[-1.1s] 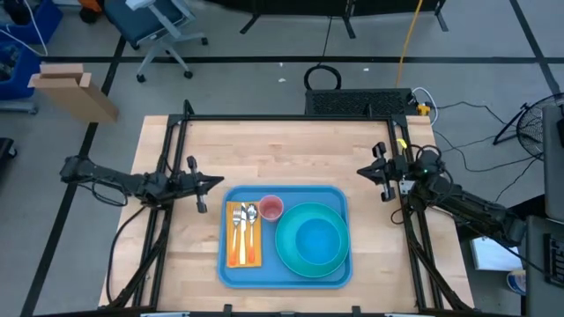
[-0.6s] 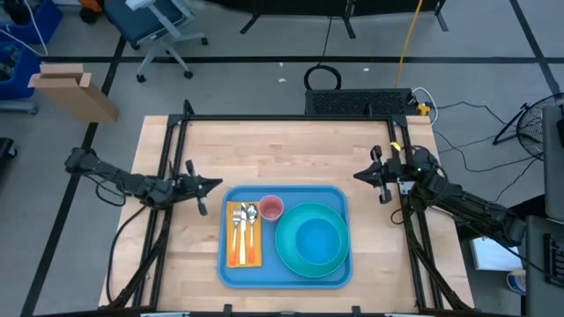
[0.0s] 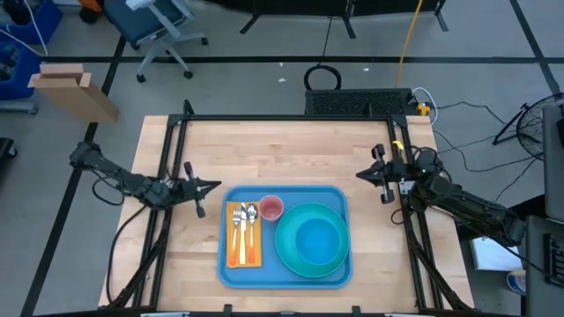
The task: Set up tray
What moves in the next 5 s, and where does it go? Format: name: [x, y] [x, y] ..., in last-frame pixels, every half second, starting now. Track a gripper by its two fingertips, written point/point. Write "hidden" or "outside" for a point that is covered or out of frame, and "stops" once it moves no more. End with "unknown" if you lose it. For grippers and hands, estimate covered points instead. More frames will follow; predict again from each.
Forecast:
robot's right gripper: [354, 178]/[354, 178] [358, 184]/[358, 184] [356, 187]/[356, 187] [354, 190]/[354, 190] [354, 190]/[354, 190] [353, 184]/[353, 184] stops

